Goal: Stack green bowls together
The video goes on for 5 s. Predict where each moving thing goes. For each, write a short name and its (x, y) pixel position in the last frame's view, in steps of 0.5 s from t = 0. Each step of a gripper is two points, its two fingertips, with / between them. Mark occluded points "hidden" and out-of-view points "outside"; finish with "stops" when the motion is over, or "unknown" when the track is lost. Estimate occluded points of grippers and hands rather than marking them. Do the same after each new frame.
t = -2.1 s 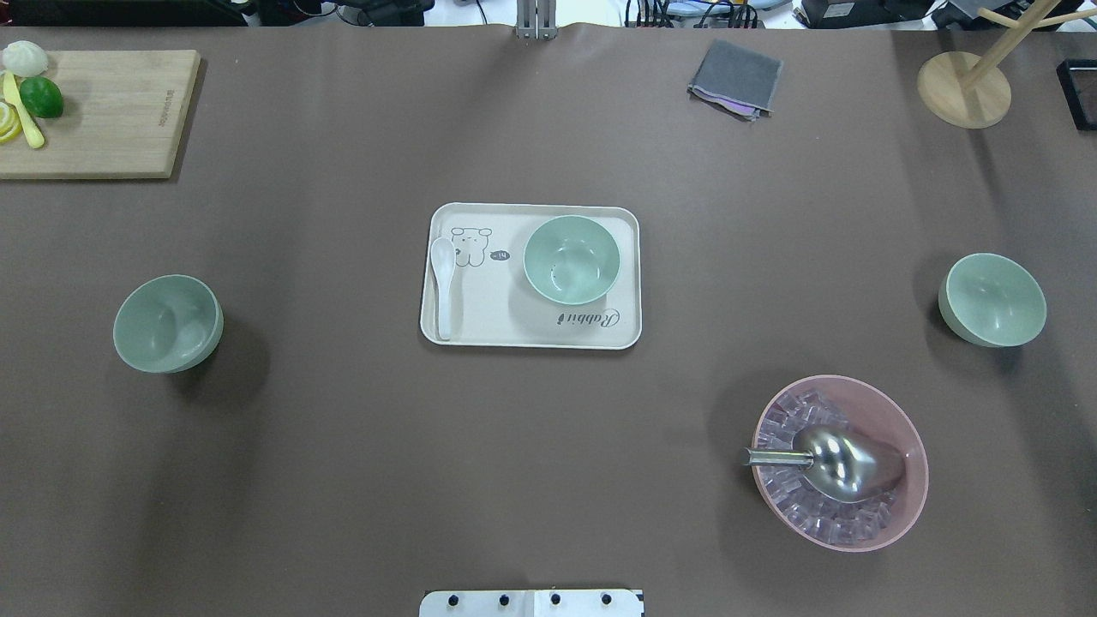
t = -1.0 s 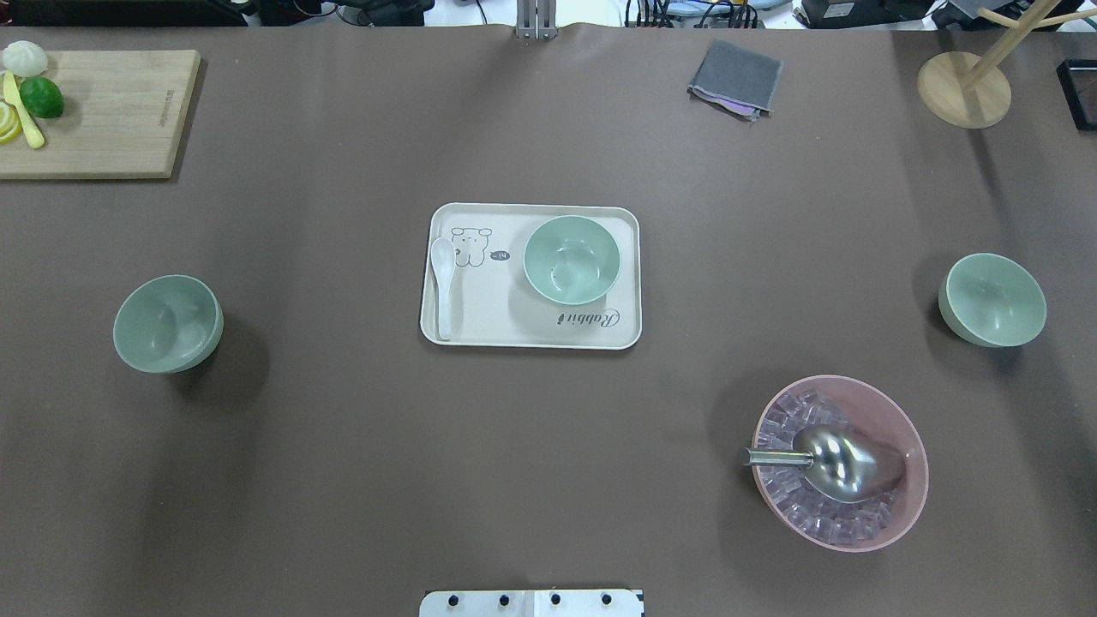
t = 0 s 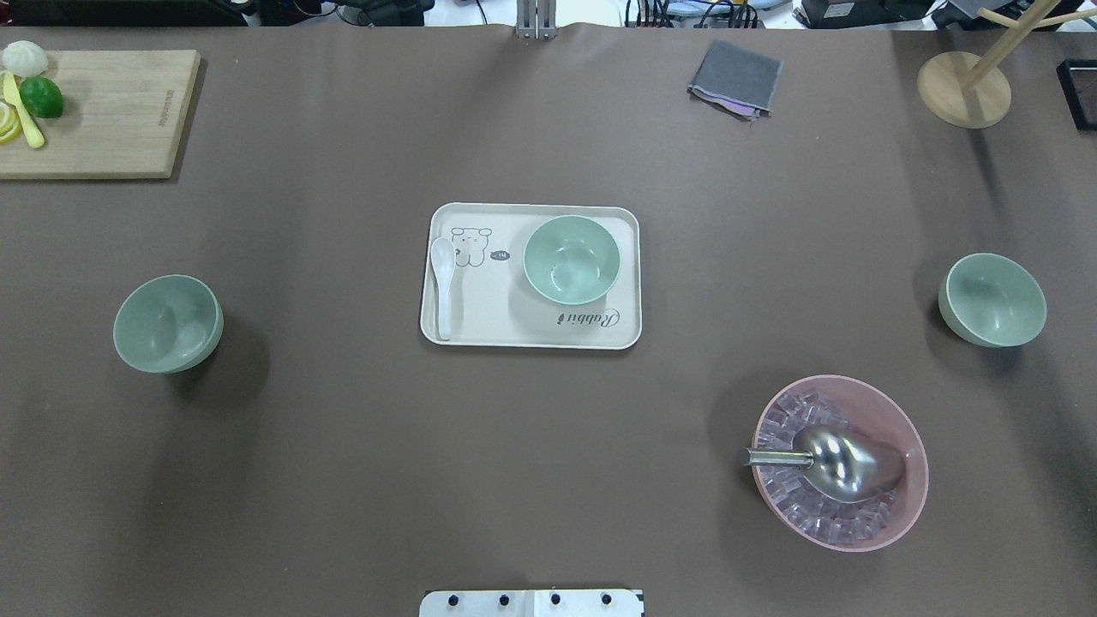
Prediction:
green bowl: (168, 324) (168, 324) (168, 324) (168, 324) (168, 324) (168, 324) (168, 324) (168, 324) (179, 318) (198, 311) (273, 278)
robot's left gripper: outside outside outside outside/(59, 256) (68, 280)/(129, 279) (96, 299)/(150, 301) (106, 308)/(157, 312) (113, 312)/(154, 315) (129, 314)/(145, 315) (150, 309)/(152, 309) (199, 277)/(201, 276)
robot's right gripper: outside outside outside (1073, 229)/outside (1064, 228)/outside stops

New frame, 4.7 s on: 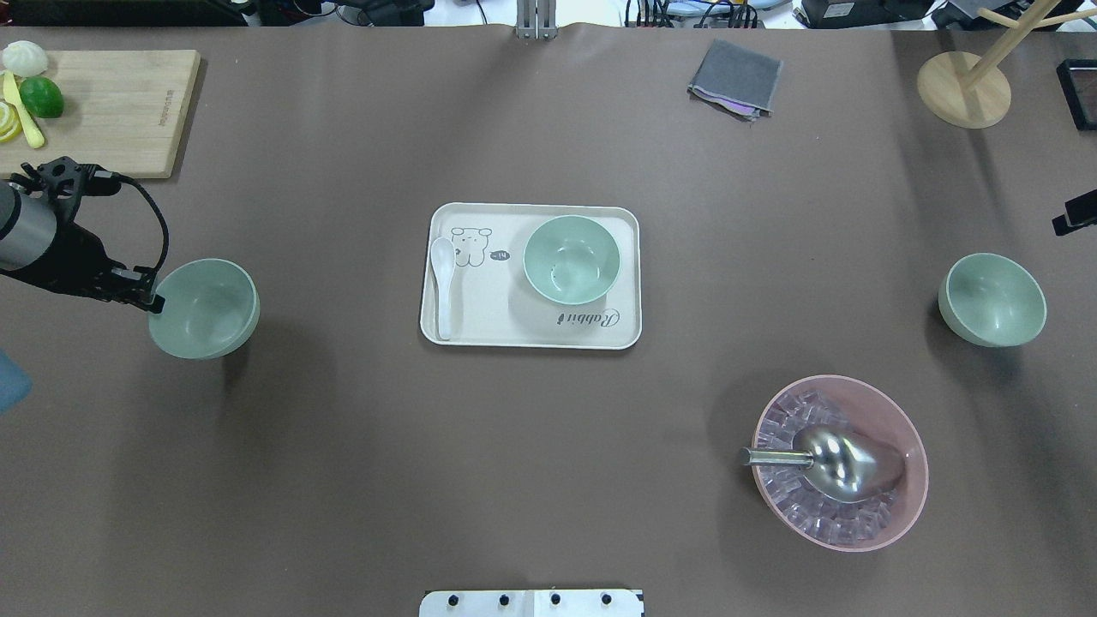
green bowl: (204, 308) (304, 265) (403, 224) (492, 217) (567, 212) (574, 219) (579, 225) (579, 229) (577, 233) (573, 239) (571, 240)
robot's left gripper: (160, 304)/(162, 304) (224, 263)/(226, 262) (352, 243)/(355, 242) (453, 236)/(455, 235) (520, 236)/(522, 235) (533, 242)/(535, 241) (532, 249)/(534, 248) (532, 250)/(535, 249) (529, 255)/(532, 254) stops
robot's right gripper: (1062, 226)/outside (1062, 223)/outside (1054, 213)/outside (1042, 198)/outside stops

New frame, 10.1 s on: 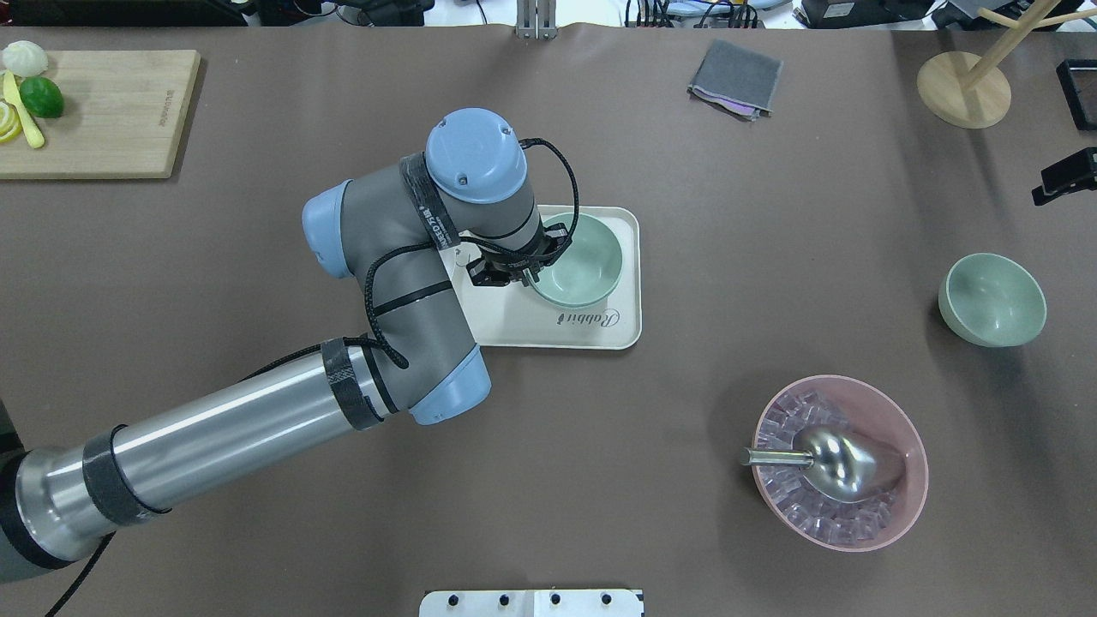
green bowl: (992, 300) (992, 300) (992, 300) (992, 300) (992, 300) (992, 300) (992, 300) (992, 300) (990, 297) (978, 284) (947, 261)
robot's left gripper: (526, 278)/(532, 275) (507, 282)/(552, 263) (458, 266)/(520, 238) (331, 247)/(404, 233) (174, 200)/(249, 199) (53, 180)/(125, 187) (4, 186)/(75, 197) outside outside outside outside
robot's right gripper: (1042, 196)/outside (1042, 196)/outside (1040, 194)/outside (1020, 195)/(1089, 197) (1006, 215)/(1076, 217) (1019, 248)/(1084, 249) (1023, 269)/(1079, 269) (1016, 284)/(1063, 286) (1024, 289)/(1041, 290) (1024, 289)/(1027, 289) (998, 271)/(1001, 271)

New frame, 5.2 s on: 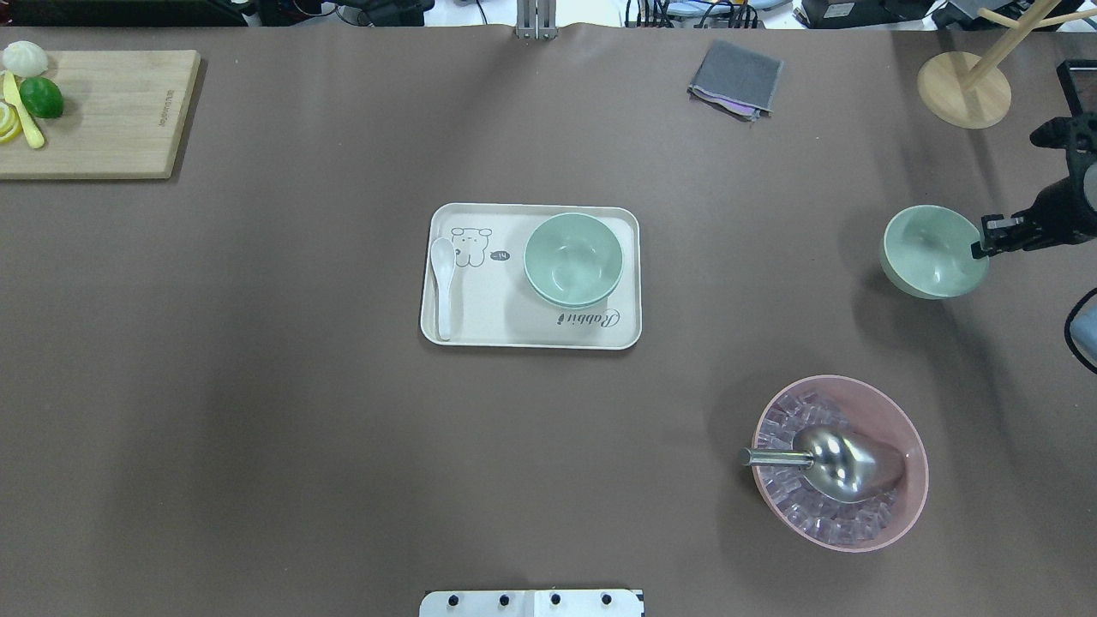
green bowl: (934, 252) (891, 202) (807, 181) (701, 177) (627, 215) (586, 236) (570, 237) (568, 239) stops
robot's right gripper: (979, 252)/(983, 252) (938, 203)/(941, 203) (873, 168)/(877, 168) (753, 187)/(757, 188) (678, 230)/(682, 231) (639, 249)/(643, 250) (619, 249)/(622, 250) (620, 249)/(623, 250) (611, 255)/(615, 256) stops

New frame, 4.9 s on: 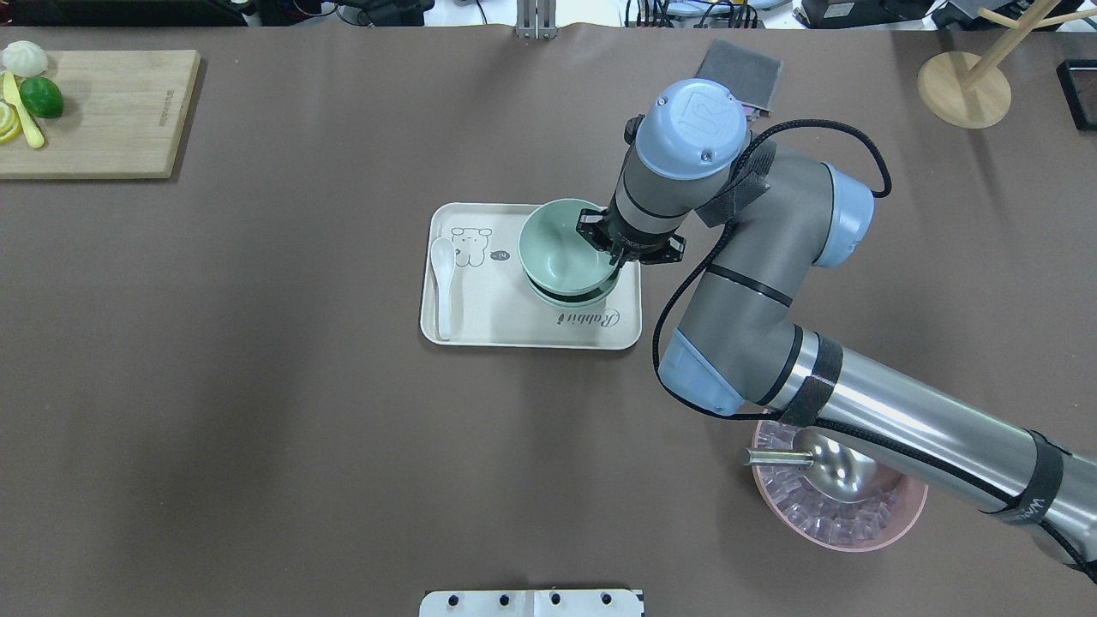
robot's right gripper: (616, 258)/(620, 259) (616, 264)/(620, 265) (617, 267)/(620, 268) (619, 267)/(622, 268) (618, 267)/(622, 267) (617, 267)/(621, 267) (618, 267)/(622, 268) (618, 267)/(621, 268) (602, 260)/(638, 269) (595, 238)/(658, 255) (682, 202)/(748, 215)

